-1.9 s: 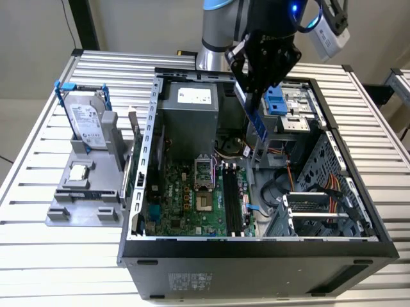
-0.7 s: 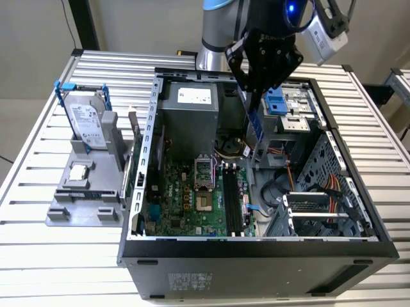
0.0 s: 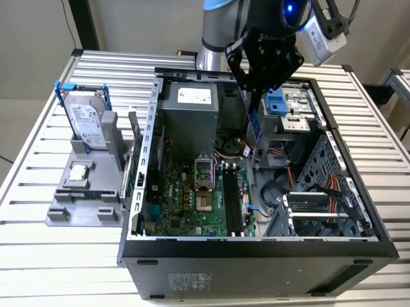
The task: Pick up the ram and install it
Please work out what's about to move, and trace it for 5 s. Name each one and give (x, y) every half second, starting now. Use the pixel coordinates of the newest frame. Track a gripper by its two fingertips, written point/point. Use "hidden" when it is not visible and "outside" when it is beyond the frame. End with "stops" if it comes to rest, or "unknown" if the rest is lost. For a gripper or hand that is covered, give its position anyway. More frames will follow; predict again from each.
blue RAM stick: (250, 110) (251, 110) (251, 111) (251, 111) (251, 111) (252, 111) (254, 113) (256, 115) (257, 116) stops
black robot gripper: (249, 111)/(253, 111) (249, 111)/(253, 111) (249, 111)/(253, 111) (249, 111)/(253, 111) (249, 111)/(253, 111) (250, 112)/(254, 112) (252, 113)/(256, 113) (254, 114)/(258, 114) stops

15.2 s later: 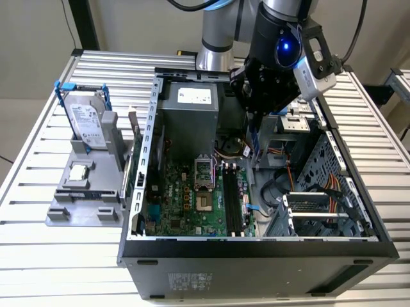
blue RAM stick: (254, 132) (253, 133) (253, 134) (253, 135) (253, 136) (253, 137) (252, 138) stops

